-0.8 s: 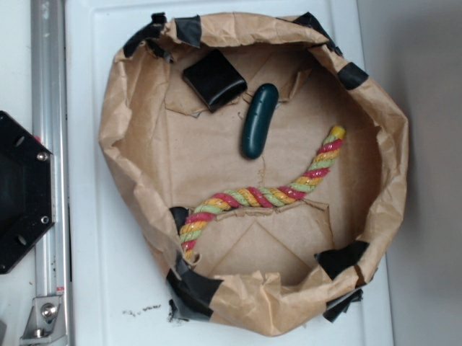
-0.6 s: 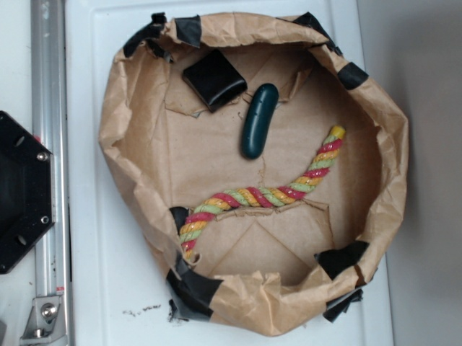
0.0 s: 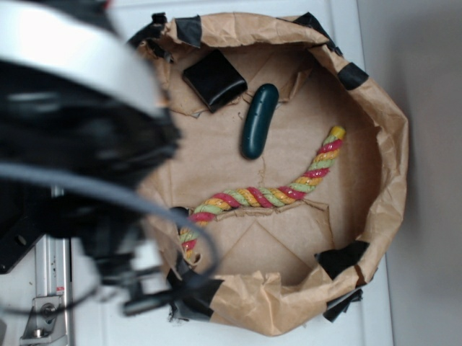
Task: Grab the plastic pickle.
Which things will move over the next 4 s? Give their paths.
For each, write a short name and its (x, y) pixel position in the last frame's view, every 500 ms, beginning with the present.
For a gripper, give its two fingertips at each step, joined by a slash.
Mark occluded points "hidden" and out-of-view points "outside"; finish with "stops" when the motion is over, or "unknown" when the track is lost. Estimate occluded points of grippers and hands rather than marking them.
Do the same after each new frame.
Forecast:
dark green plastic pickle: (259, 120) hidden hidden hidden hidden (253, 118) (258, 118) (249, 100) hidden
black robot gripper: (128, 220)/(101, 123) (261, 180)/(211, 116) (260, 152)/(215, 103) (261, 140)/(217, 98) (266, 138)/(224, 101) (270, 134)/(235, 108) (267, 130)/(244, 115) (259, 113)/(234, 98) (235, 162)/(200, 143)

